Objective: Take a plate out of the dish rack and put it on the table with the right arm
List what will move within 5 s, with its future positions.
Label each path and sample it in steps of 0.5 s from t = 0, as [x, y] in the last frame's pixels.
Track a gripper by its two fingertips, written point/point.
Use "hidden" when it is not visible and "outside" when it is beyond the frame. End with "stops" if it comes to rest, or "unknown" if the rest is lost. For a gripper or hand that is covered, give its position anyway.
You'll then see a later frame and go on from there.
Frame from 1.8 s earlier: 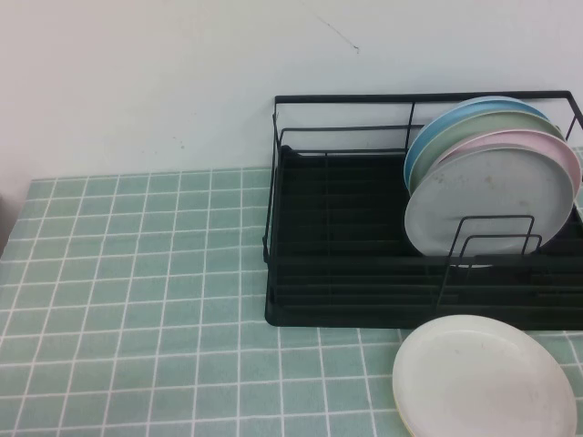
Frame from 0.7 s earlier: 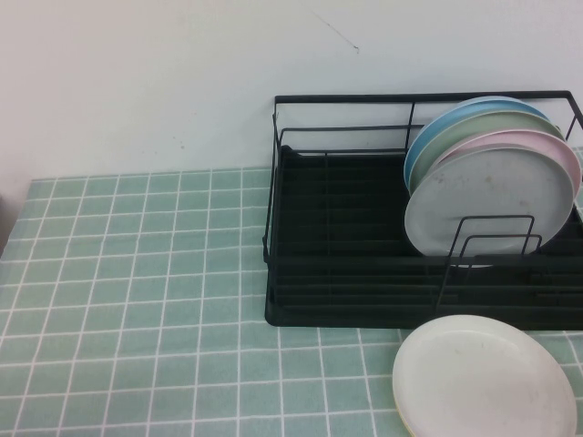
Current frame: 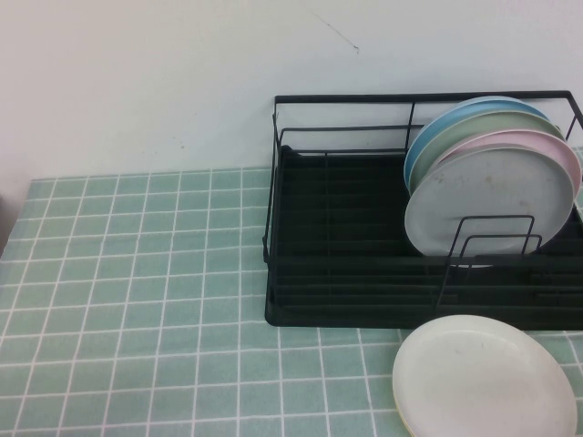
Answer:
robot's right gripper: outside outside outside outside [574, 222]/[574, 222] outside [547, 165]/[557, 143] [539, 169]/[547, 146] [531, 157]/[539, 134] [508, 171]/[516, 149] [503, 175]/[507, 163]

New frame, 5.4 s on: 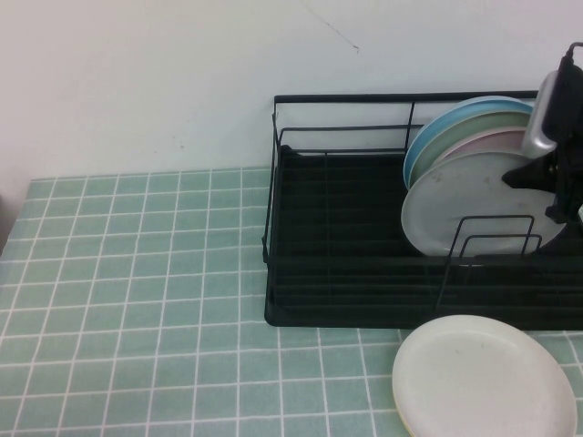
grey plate: [486, 208] [490, 186] [540, 103] [581, 168] hidden [578, 366] [557, 366] [525, 363] [492, 361] [480, 363] [478, 378]
robot's right gripper: [504, 175]/[508, 163] [517, 149]/[522, 136] outside outside outside outside outside [575, 359]/outside [535, 358]/[545, 360] [523, 360]/[532, 362] [537, 357]/[569, 361]

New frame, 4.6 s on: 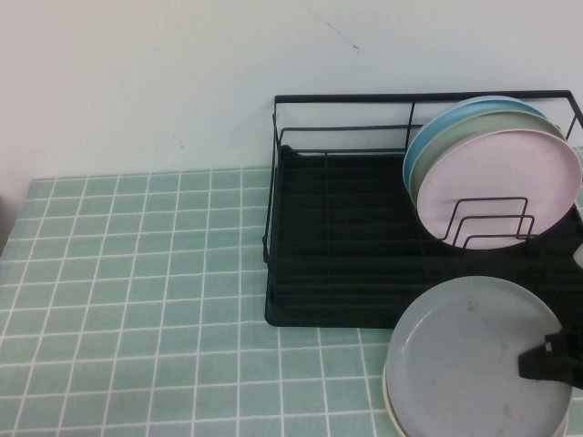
grey plate: [479, 364] [478, 381] stops
robot's right gripper: [523, 360]/[533, 362] [548, 356]/[581, 359] outside outside outside outside outside stops

